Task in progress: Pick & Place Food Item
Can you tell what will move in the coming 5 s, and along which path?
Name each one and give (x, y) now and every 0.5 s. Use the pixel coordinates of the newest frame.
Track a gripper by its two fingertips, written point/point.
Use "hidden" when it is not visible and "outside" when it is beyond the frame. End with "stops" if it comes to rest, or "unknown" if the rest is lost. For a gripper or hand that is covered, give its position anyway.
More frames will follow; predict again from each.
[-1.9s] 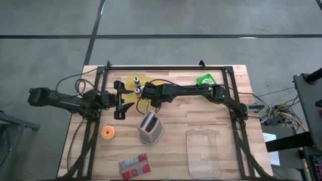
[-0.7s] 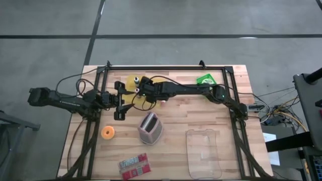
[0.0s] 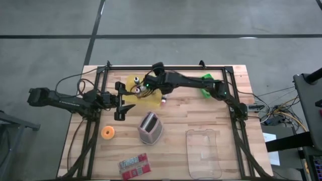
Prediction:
robot's left gripper: (135, 94)/(135, 105) (135, 95)/(135, 106) (136, 97)/(136, 107) (139, 97)/(139, 107) (139, 102)/(140, 110) (130, 112)/(131, 120) (127, 121)/(126, 130) (129, 128)/(126, 138) (127, 124)/(125, 133) (127, 122)/(125, 131) (130, 121)/(128, 130)
robot's right gripper: (162, 77)/(161, 72) (151, 75)/(151, 70) (167, 83)/(167, 77) (180, 103)/(180, 97) (181, 108)/(180, 102) (182, 112)/(182, 107) (187, 118)/(187, 112) (189, 125)/(188, 119) stops

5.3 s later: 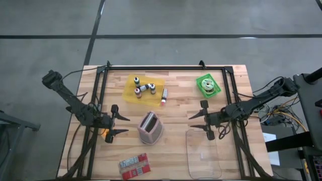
robot's left gripper: (130, 121)/(129, 130) (130, 121)/(128, 130) (130, 121)/(128, 130) (127, 118)/(125, 127) (125, 121)/(123, 129) (126, 121)/(125, 128) (122, 124)/(123, 132) (115, 130)/(119, 136) (111, 132)/(116, 138) stops
robot's right gripper: (190, 126)/(189, 120) (190, 126)/(189, 120) (190, 126)/(189, 120) (197, 123)/(195, 117) (201, 119)/(200, 113) (198, 119)/(197, 113) stops

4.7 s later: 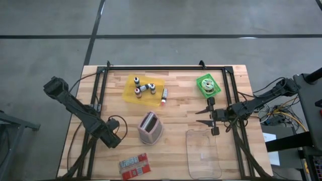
toy donut with pink icing: hidden hidden hidden (116, 132) (118, 114) (120, 101) (135, 100) (161, 95) (176, 96) (179, 98) (178, 100)
robot's left gripper: (109, 133)/(114, 138) (110, 134)/(115, 140) (111, 135)/(113, 137) (120, 135)/(120, 135) (121, 118)/(121, 118) (125, 104)/(125, 104) (139, 104)/(139, 104) (163, 101)/(163, 101) (181, 100)/(181, 100) (178, 104)/(178, 104) (177, 105)/(177, 105)
robot's right gripper: (196, 120)/(195, 114) (196, 120)/(195, 114) (196, 120)/(195, 114) (196, 120)/(195, 114) (196, 120)/(195, 114) (196, 119)/(195, 113) (194, 111)/(194, 105) (193, 106)/(194, 100) (187, 101)/(188, 95) (188, 102)/(188, 95) (182, 100)/(182, 93)

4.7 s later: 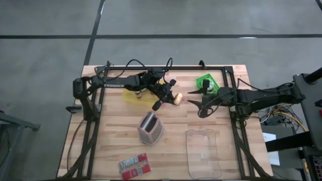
toy donut with pink icing: (178, 99) (178, 100) (177, 102) (179, 102) (180, 102) (183, 101) (192, 92) (202, 80) hidden (210, 85) (209, 85)
robot's left gripper: (177, 104)/(177, 105) (177, 105)/(177, 105) (176, 106)/(176, 106) (176, 106)/(176, 106) (177, 103)/(176, 106) (179, 94)/(174, 103) (172, 92)/(168, 103) (162, 85)/(161, 96) (153, 88)/(152, 99) stops
robot's right gripper: (187, 100)/(188, 94) (179, 101)/(179, 93) (178, 105)/(176, 98) (179, 105)/(179, 104) (181, 102)/(181, 102) (184, 100)/(184, 100) (194, 91)/(194, 91) (209, 80)/(209, 80) (211, 83)/(211, 83) (213, 88)/(213, 87) (210, 83)/(211, 82)

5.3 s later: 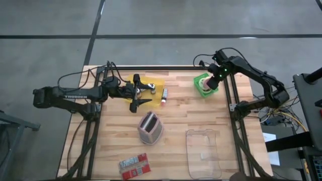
robot's left gripper: (153, 89)/(152, 100) (153, 90)/(152, 101) (153, 90)/(152, 101) (153, 90)/(152, 101) (153, 91)/(152, 101) (152, 91)/(151, 102) (150, 86)/(151, 96) (146, 94)/(147, 103) (139, 99)/(141, 107) (127, 110)/(129, 118) (123, 128)/(125, 136)
robot's right gripper: (210, 83)/(211, 82) (209, 85)/(212, 82) (208, 83)/(212, 78) (208, 80)/(212, 75) (196, 79)/(198, 73) (188, 97)/(187, 90) (181, 100)/(180, 92) (180, 111)/(179, 103) (182, 114)/(181, 106) (185, 114)/(184, 106) (186, 114)/(185, 106)

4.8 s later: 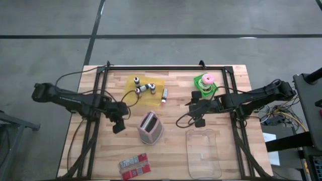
red snack packet: (135, 166) (135, 166) (135, 166) (135, 166) (133, 164) (125, 146) (123, 138) (122, 138) stops
robot's left gripper: (124, 121)/(125, 128) (127, 144)/(127, 152) (129, 158)/(128, 167) (131, 160)/(131, 169) (129, 157)/(130, 166) (120, 136)/(122, 143) (122, 138)/(124, 145) (122, 145)/(125, 152) (117, 144)/(118, 152) (119, 131)/(120, 139) (115, 132)/(116, 139)
robot's right gripper: (186, 114)/(185, 106) (186, 114)/(185, 106) (187, 116)/(187, 108) (188, 120)/(188, 112) (189, 120)/(189, 112) stops

